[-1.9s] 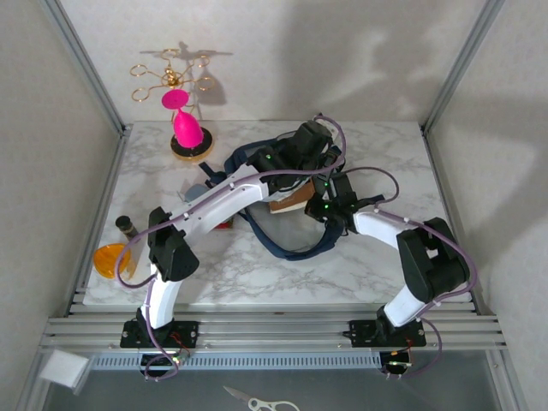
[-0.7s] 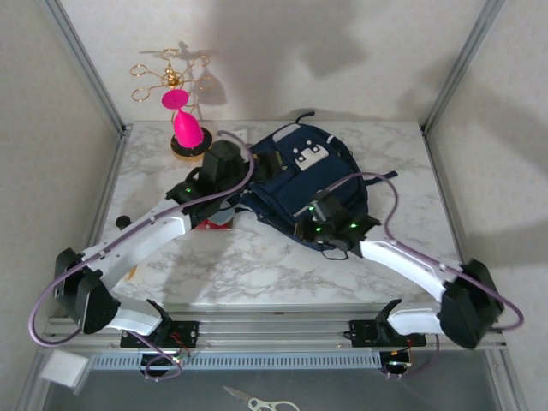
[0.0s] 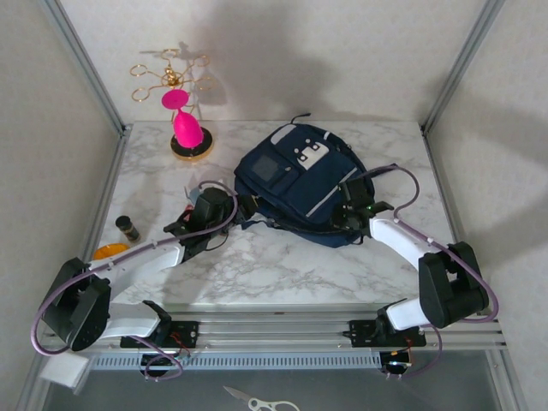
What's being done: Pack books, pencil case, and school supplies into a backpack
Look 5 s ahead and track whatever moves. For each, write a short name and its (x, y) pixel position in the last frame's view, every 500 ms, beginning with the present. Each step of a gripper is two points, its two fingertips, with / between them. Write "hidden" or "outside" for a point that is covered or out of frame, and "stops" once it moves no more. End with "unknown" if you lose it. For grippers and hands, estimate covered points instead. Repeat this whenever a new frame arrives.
left gripper: (254, 197)/(258, 207) (236, 193)/(243, 203) (235, 196)/(241, 207) (234, 198)/(241, 208) (235, 199)/(242, 209) (237, 198)/(243, 208) (248, 192)/(255, 202) (263, 188)/(270, 197) (262, 189)/(269, 196) (258, 180)/(266, 188) (271, 198)/(277, 205)
right gripper: (335, 216)/(334, 224) (260, 229)/(259, 239) (265, 223)/(264, 232) (265, 223)/(264, 231) (263, 227)/(262, 235) (266, 227)/(265, 235) (269, 229)/(269, 238) (275, 232)/(273, 241) (285, 232)/(283, 240) (292, 237)/(291, 247) (294, 237)/(293, 246)

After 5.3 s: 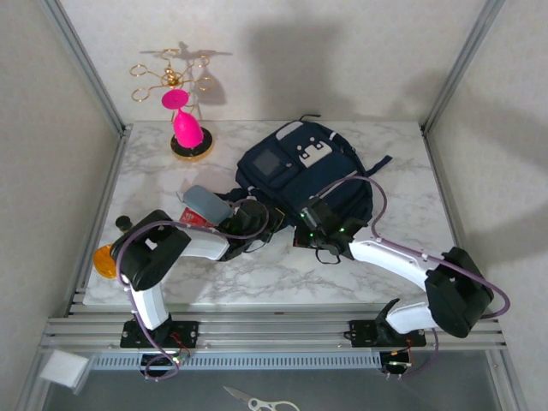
navy blue backpack: (306, 176) (295, 179) (293, 180) (287, 178) (282, 176) stops
gray-blue pencil case: (208, 205) (205, 204) (205, 204) (203, 202) (199, 200) stops
left gripper: (278, 209)/(284, 215) (257, 192)/(262, 199) (277, 208)/(282, 215) (257, 204)/(263, 211) (232, 195)/(238, 202) (233, 196)/(238, 203) (234, 197)/(239, 204) (235, 198)/(240, 204) (233, 193)/(239, 201) (241, 196)/(246, 203) (252, 202)/(257, 208)
right gripper: (295, 236)/(294, 246) (309, 236)/(308, 249) (308, 236)/(308, 249) (316, 232)/(315, 245) (321, 227)/(318, 241) (297, 225)/(293, 238) (274, 223)/(269, 236) (271, 223)/(267, 235) (282, 223)/(282, 239) stops

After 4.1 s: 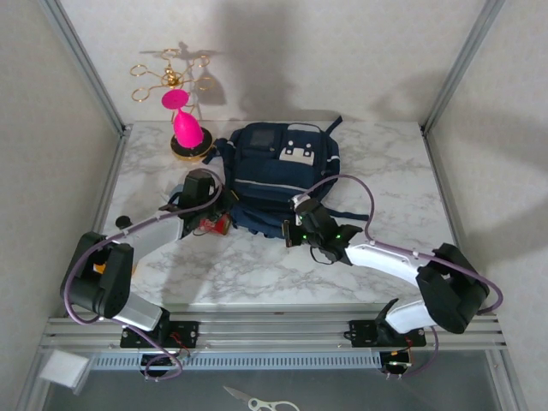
navy blue backpack: (282, 176) (281, 176) (280, 176) (279, 176) (273, 178) stops
gray-blue pencil case: (195, 199) (195, 199) (195, 199) (195, 199) (187, 197) (182, 196) stops
left gripper: (233, 192)/(238, 199) (243, 197)/(249, 204) (254, 203)/(259, 209) (265, 208)/(270, 213) (242, 205)/(247, 211) (229, 203)/(234, 209) (231, 201)/(236, 207) (232, 196)/(237, 202) stops
right gripper: (284, 223)/(286, 241) (285, 223)/(286, 241) (285, 223)/(287, 241) (286, 223)/(287, 241) (316, 213)/(314, 226) (322, 214)/(320, 225) (302, 224)/(299, 236) (300, 221)/(296, 232) (305, 214)/(301, 224) (315, 208)/(312, 218) (318, 192)/(314, 204)

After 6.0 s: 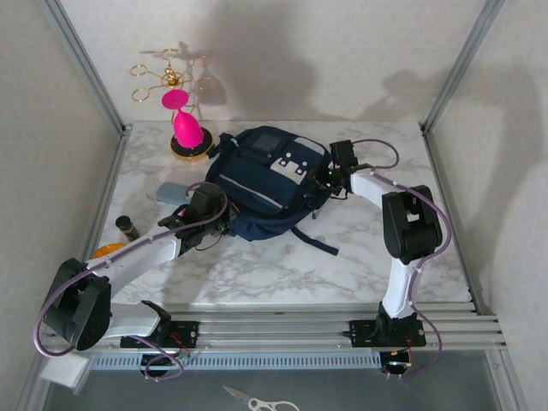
navy blue backpack: (269, 181) (281, 183) (292, 188) (288, 190) stops
left gripper: (235, 205)/(239, 212) (243, 205)/(247, 211) (248, 194)/(251, 202) (286, 210)/(287, 222) (304, 219)/(302, 233) (306, 221)/(302, 235) (303, 220)/(301, 235) (297, 219)/(296, 231) (294, 221)/(293, 234) (296, 228)/(295, 240) (298, 230)/(297, 238)
right gripper: (316, 176)/(321, 187) (326, 175)/(327, 185) (327, 195)/(329, 203) (320, 204)/(323, 212) (317, 205)/(320, 213) (319, 208)/(321, 217) (318, 208)/(321, 217) (318, 206)/(323, 217) stops

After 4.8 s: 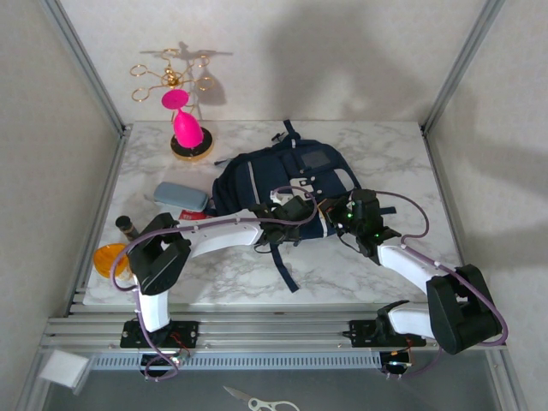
navy blue backpack: (287, 190) (288, 188) (290, 185) (291, 184) (296, 183) (306, 183) (307, 184) (306, 183) (318, 183) (324, 183) (324, 183)
left gripper: (298, 232)/(297, 240) (298, 227)/(297, 234) (297, 221)/(297, 229) (297, 218)/(297, 226) (292, 216)/(292, 224) (297, 216)/(297, 224) (302, 217)/(301, 226) (298, 218)/(297, 226) (299, 216)/(298, 225) (307, 219)/(307, 228) (309, 216)/(308, 225)
right gripper: (319, 205)/(325, 217) (320, 201)/(329, 216) (320, 197)/(333, 215) (313, 199)/(324, 216) (312, 202)/(321, 216) (326, 193)/(338, 212) (320, 196)/(331, 215) (308, 207)/(314, 219) (334, 199)/(343, 214) (334, 199)/(343, 215) (316, 202)/(324, 217)

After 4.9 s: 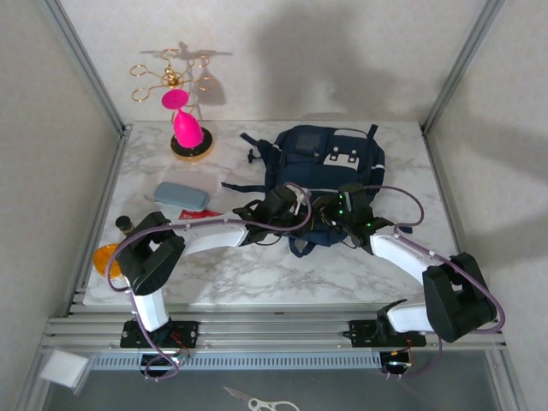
left gripper: (313, 219)/(312, 228) (300, 207)/(301, 218) (306, 203)/(308, 221) (310, 198)/(312, 214) (314, 199)/(312, 209) (308, 202)/(305, 212) (300, 209)/(297, 218) (301, 213)/(298, 222) (297, 210)/(295, 220) (293, 207)/(291, 216) (288, 203)/(287, 213)
right gripper: (316, 204)/(323, 218) (318, 195)/(327, 210) (319, 190)/(328, 206) (320, 189)/(329, 205) (319, 189)/(328, 205) (320, 191)/(329, 206) (331, 188)/(342, 209) (313, 195)/(324, 215) (315, 195)/(326, 214) (321, 194)/(331, 212) (326, 194)/(337, 209)

